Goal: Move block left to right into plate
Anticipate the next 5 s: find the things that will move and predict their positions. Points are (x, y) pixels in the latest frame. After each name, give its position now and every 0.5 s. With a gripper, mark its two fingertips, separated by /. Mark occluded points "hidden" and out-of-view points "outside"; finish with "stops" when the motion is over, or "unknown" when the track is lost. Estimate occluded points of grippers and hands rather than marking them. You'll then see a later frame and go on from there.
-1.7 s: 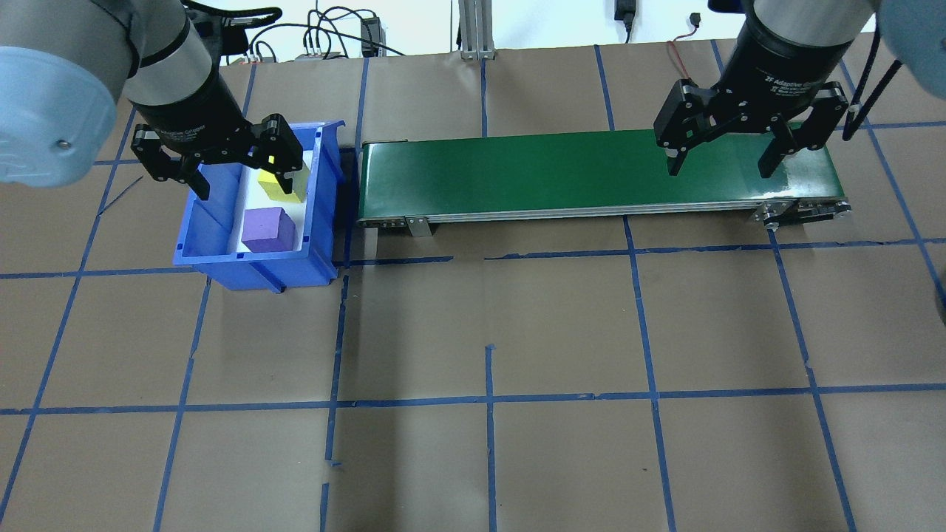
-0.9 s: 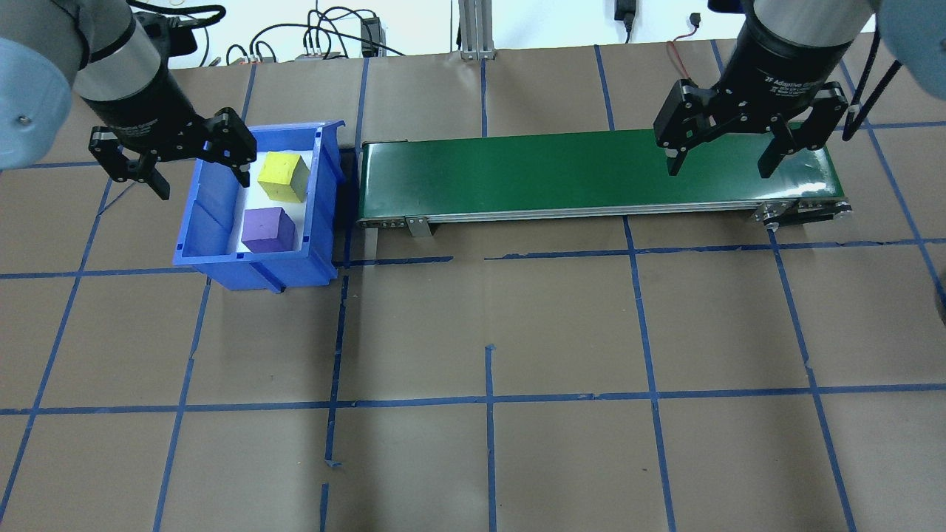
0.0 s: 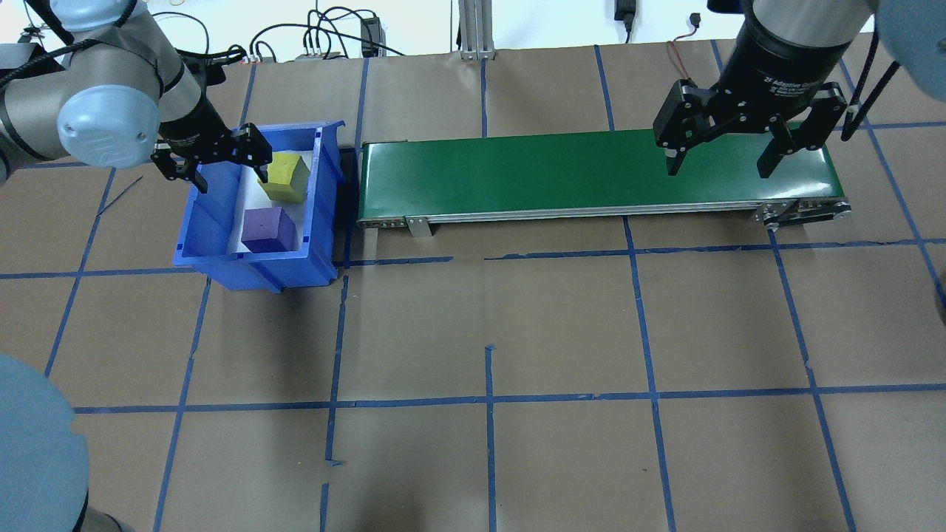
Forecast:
purple block: (268, 231) (268, 231) (268, 231) (268, 231) (267, 229) (256, 204) (269, 154) (339, 134) (375, 159) (397, 173) (416, 171)
robot's left gripper: (207, 189)/(264, 179) (235, 208)/(287, 198) (238, 217)/(290, 209) (237, 225)/(288, 220) (255, 234)/(277, 232) (242, 206)/(264, 204) (235, 144)/(262, 142) (329, 131)/(356, 129) (354, 154)/(403, 151) (351, 163)/(406, 159) (302, 136)/(363, 129)

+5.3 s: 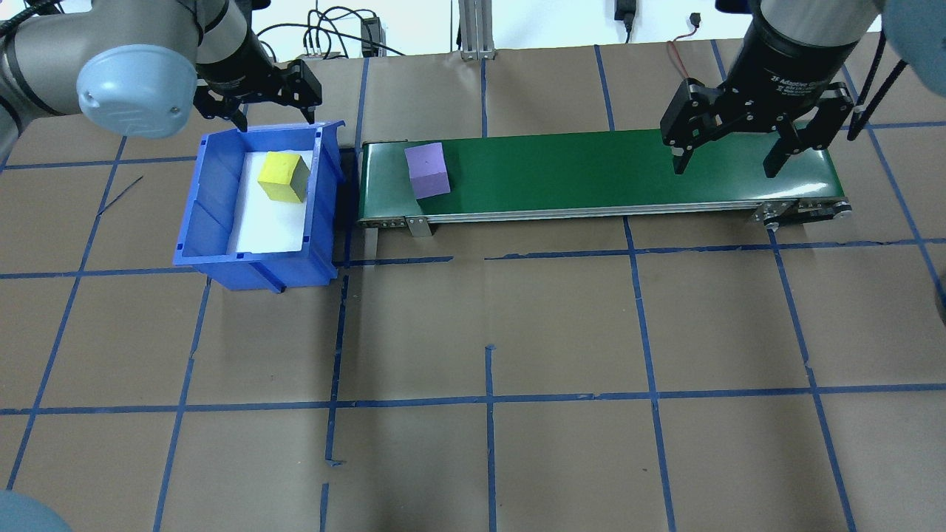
purple block: (427, 170) (446, 169) (466, 168) (486, 167) (507, 166) (526, 166) (547, 164) (568, 164) (588, 163) (609, 161) (631, 160)
yellow block: (282, 177) (282, 177) (282, 178) (282, 179) (273, 164) (270, 139) (340, 139) (388, 148) (415, 155) (436, 154) (455, 154)
robot's left gripper: (249, 126)/(311, 119) (229, 124)/(285, 128) (240, 146)/(290, 151) (261, 179)/(301, 183) (267, 173)/(284, 175) (252, 135)/(272, 136) (336, 138)/(357, 134) (367, 154)/(417, 143) (362, 146)/(415, 136) (286, 147)/(356, 139) (251, 181)/(329, 175)
robot's right gripper: (680, 167)/(764, 171) (700, 162)/(785, 169) (732, 154)/(817, 162) (780, 149)/(860, 155) (776, 126)/(842, 128) (771, 140)/(830, 133) (770, 145)/(824, 131) (762, 142)/(813, 128) (766, 141)/(812, 119) (769, 155)/(803, 124) (745, 167)/(755, 123)

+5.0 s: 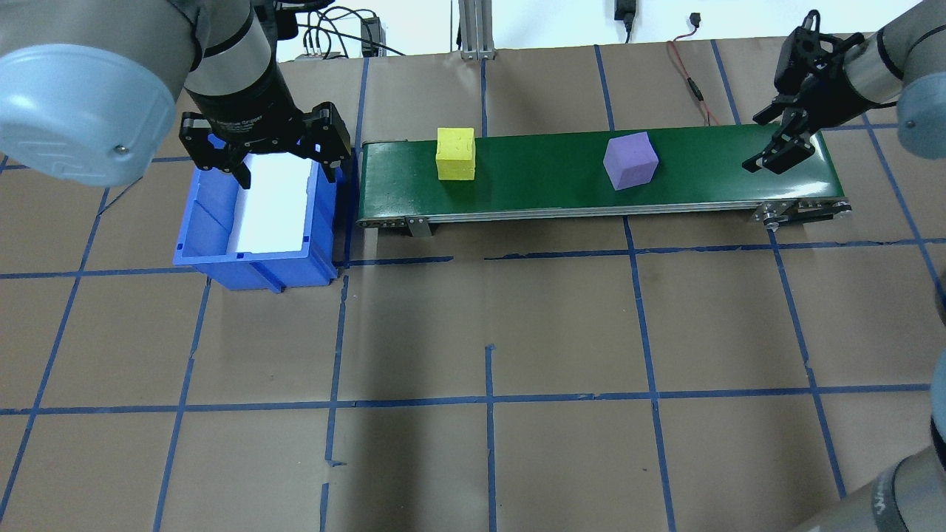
purple block: (631, 160) (652, 159) (674, 158) (693, 157) (714, 157) (737, 157) (825, 163) (944, 204) hidden hidden hidden
yellow block: (455, 154) (476, 153) (497, 152) (516, 151) (538, 151) (557, 150) (579, 149) (599, 148) (619, 146) (639, 146) (659, 144)
robot's left gripper: (251, 181)/(329, 175) (232, 178)/(312, 174) (212, 178)/(292, 170) (212, 182)/(291, 174) (216, 187)/(294, 179) (220, 191)/(298, 181) stops
robot's right gripper: (745, 167)/(755, 123) (728, 172)/(727, 123) (723, 178)/(720, 129) (716, 179)/(714, 131) (710, 167)/(709, 147) (725, 166)/(724, 152) (819, 162)/(821, 147) outside outside outside outside

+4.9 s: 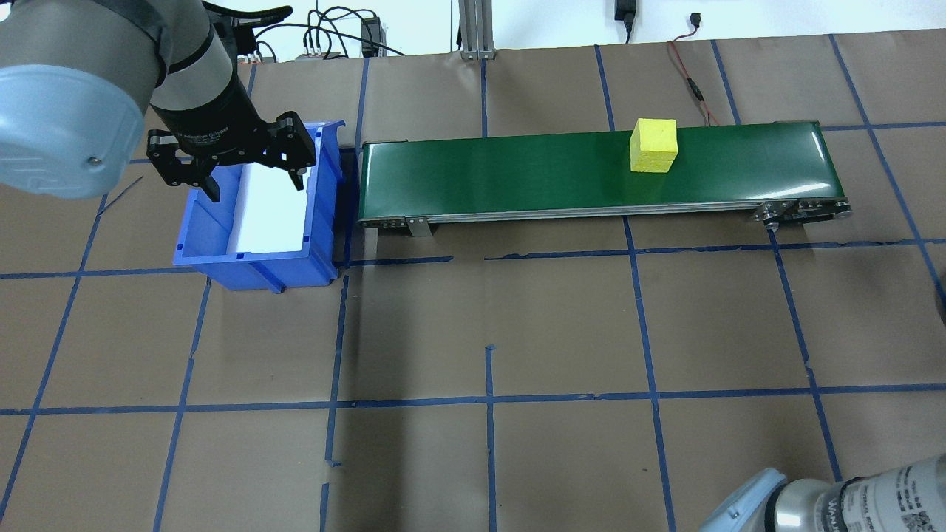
yellow block: (653, 145) (674, 144) (695, 142) (715, 142) (734, 140) (745, 137) (758, 136) (766, 145) (766, 154) (765, 158) (774, 160)
robot's right gripper: outside (865, 213)/(872, 166) (820, 200)/(818, 148) (802, 187)/(798, 135) (783, 184)/(777, 134) (771, 177)/(765, 126) (779, 167)/(772, 115) (780, 166)/(774, 140) (786, 163)/(781, 146) (797, 178)/(784, 128) (797, 176)/(786, 126)

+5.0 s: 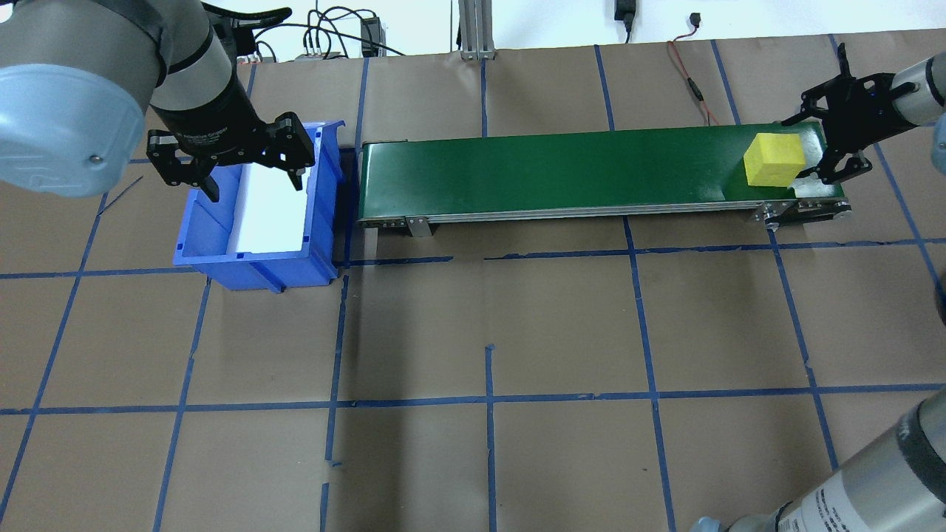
yellow block: (774, 160) (780, 160) (789, 160) (798, 161) (837, 152) hidden hidden hidden hidden hidden hidden
robot's right gripper: (797, 176)/(786, 126) (796, 179)/(786, 128) (794, 185)/(787, 138) (789, 165)/(788, 159) (818, 157)/(817, 151) outside outside outside outside outside outside

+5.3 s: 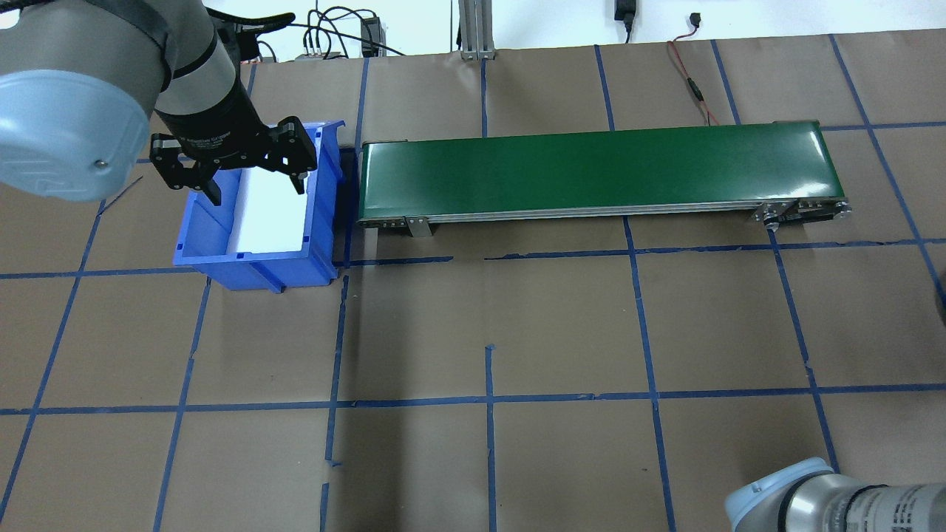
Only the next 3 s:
robot's right gripper: outside outside (902, 211)/outside (719, 186)/(801, 191) (636, 173)/(715, 181) (639, 160)/(718, 168) (659, 165)/(740, 169)

